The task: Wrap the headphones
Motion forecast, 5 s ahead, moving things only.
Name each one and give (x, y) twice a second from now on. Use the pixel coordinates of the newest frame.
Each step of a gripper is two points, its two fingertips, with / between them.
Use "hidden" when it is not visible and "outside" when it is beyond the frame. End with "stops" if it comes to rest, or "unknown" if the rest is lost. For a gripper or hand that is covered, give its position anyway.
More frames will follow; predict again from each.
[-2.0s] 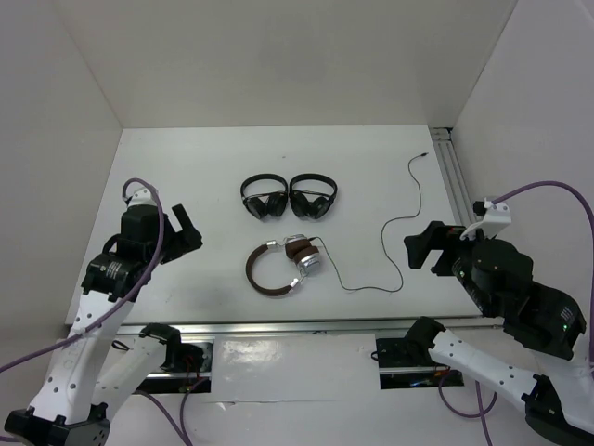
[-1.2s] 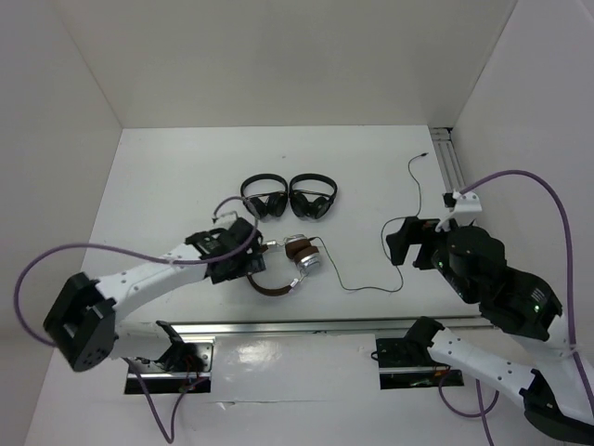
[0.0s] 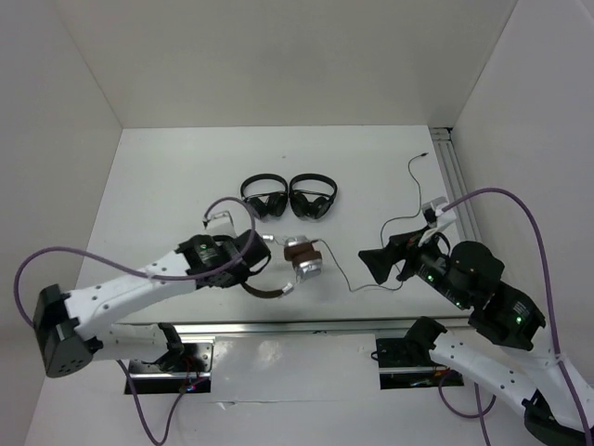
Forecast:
brown and silver wired headphones: (280, 266) (222, 198) (218, 200) (217, 200) (212, 197) (232, 220) (289, 303) (287, 324) (301, 334) (298, 332) (292, 312)
robot's left gripper: (239, 273)/(239, 273) (174, 210)/(174, 210) (167, 208)/(167, 208) (167, 207)/(167, 207) (159, 204)/(159, 204) (184, 219)/(184, 219) (264, 267)/(264, 267) (269, 279)/(269, 279) (286, 289)/(286, 289) (284, 281)/(284, 281) (271, 263)/(271, 263)
robot's right gripper: (359, 250)/(387, 237) (309, 251)/(332, 236) (298, 240)/(316, 223) (293, 236)/(304, 226) (306, 226)/(306, 226) (320, 229)/(320, 229) (335, 241)/(335, 241) (334, 245)/(334, 245) (323, 255)/(323, 255) (310, 262)/(310, 262) (306, 266)/(306, 266)

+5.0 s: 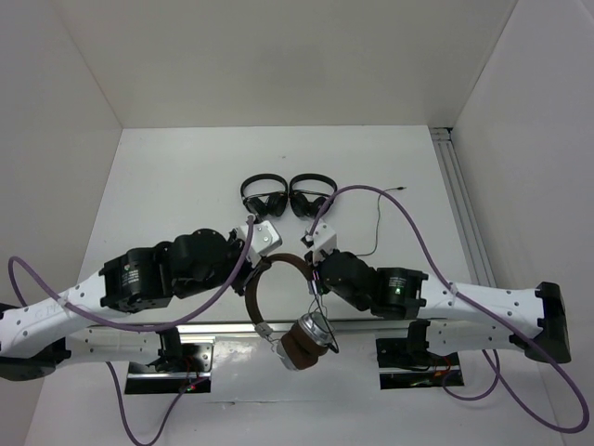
brown and silver wired headphones: (291, 311) (286, 291) (276, 256) (260, 237) (257, 238) (250, 234) (217, 206) (238, 197) (250, 203) (265, 262) (286, 298)
robot's left gripper: (271, 263)/(271, 263) (257, 247)/(257, 247) (234, 224)/(234, 224) (217, 217)/(217, 217) (213, 219)/(213, 219) (207, 220)/(207, 220) (171, 215)/(171, 215) (187, 200)/(187, 200) (202, 201)/(202, 201) (224, 243)/(224, 243) (255, 271)/(255, 271)
robot's right gripper: (306, 266)/(306, 266) (280, 267)/(284, 263) (268, 257)/(272, 253) (261, 263)/(277, 247) (265, 258)/(282, 243) (281, 250)/(281, 250) (265, 297)/(265, 297) (253, 334)/(253, 334) (260, 313)/(260, 313) (273, 272)/(273, 272) (305, 242)/(305, 242)

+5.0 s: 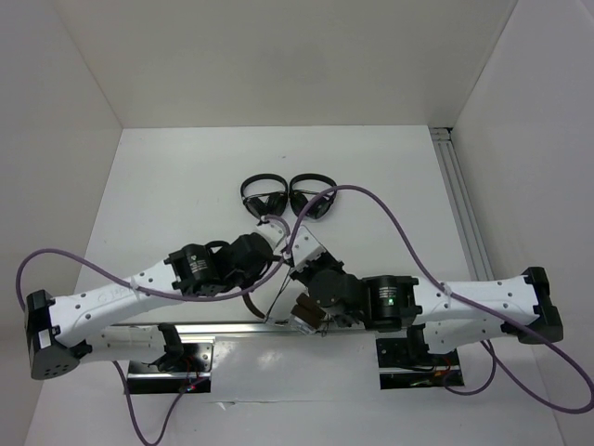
brown and silver wired headphones: (286, 298) (297, 284) (293, 283) (279, 282) (275, 258) (254, 232) (248, 210) (254, 209) (251, 217) (244, 222) (240, 216)
robot's left gripper: (254, 270)/(254, 270) (259, 264)/(259, 264) (253, 264)/(253, 264) (241, 257)/(241, 257) (233, 238)/(233, 238) (207, 223)/(207, 223) (199, 211)/(199, 211) (209, 209)/(209, 209) (204, 216)/(204, 216) (197, 223)/(197, 223) (197, 218)/(197, 218)
robot's right gripper: (303, 244)/(303, 244) (322, 218)/(322, 218) (322, 205)/(322, 205) (295, 220)/(295, 220) (271, 227)/(275, 223) (270, 245)/(273, 242) (275, 268)/(275, 268) (267, 269)/(276, 261) (246, 255)/(260, 248) (240, 244)/(244, 242) (255, 270)/(255, 270)

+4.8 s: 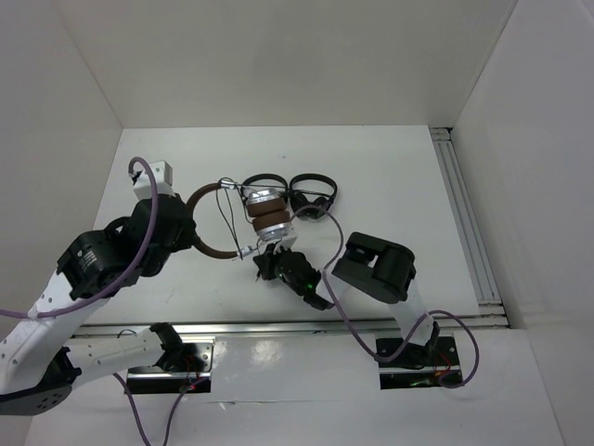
brown and silver wired headphones: (240, 218) (239, 210) (229, 202) (213, 197) (211, 196) (221, 214) (244, 247) (269, 279) (281, 292) (277, 293) (273, 286)
robot's left gripper: (193, 222)/(193, 222) (204, 205)/(204, 205) (190, 217)/(190, 217) (173, 214)/(173, 214) (177, 215)/(177, 215) (179, 231)/(179, 231) (206, 243)/(206, 243) (239, 263)/(239, 263) (246, 270)/(246, 270) (243, 271)/(243, 271) (237, 261)/(237, 261)
robot's right gripper: (254, 257)/(254, 257) (251, 291)/(251, 291) (254, 300)/(254, 300) (262, 313)/(262, 313) (256, 317)/(256, 317) (242, 317)/(242, 317) (263, 267)/(263, 267) (285, 245)/(285, 245) (301, 234)/(301, 234) (288, 245)/(288, 245) (283, 251)/(285, 247)

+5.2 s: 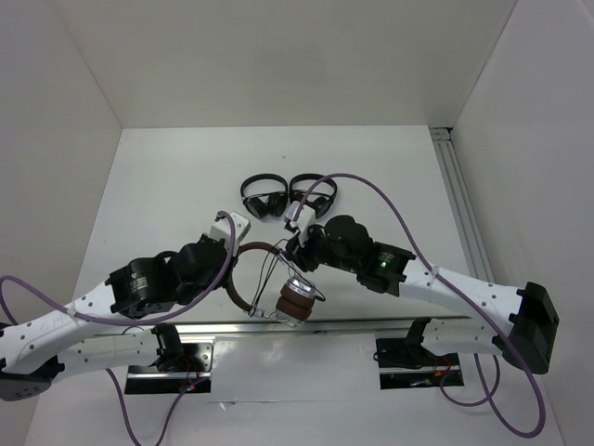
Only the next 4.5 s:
brown and silver wired headphones: (272, 282) (256, 260) (232, 240) (205, 249) (184, 255) (167, 260) (163, 264) stops
robot's left gripper: (237, 258)/(237, 258) (216, 244)/(216, 244) (193, 245)/(193, 245) (172, 277)/(172, 277) (153, 289)/(153, 289) (147, 296)/(148, 291) (144, 300)/(154, 269) (134, 270)/(146, 238) (112, 269)/(144, 248) (135, 288)/(164, 270)
robot's right gripper: (282, 253)/(288, 242) (299, 259)/(320, 240) (318, 234)/(348, 224) (316, 245)/(344, 233) (312, 253)/(339, 239) (312, 254)/(338, 240) (312, 249)/(339, 235) (315, 225)/(347, 215) (361, 238)/(390, 229) (416, 252)/(447, 246)

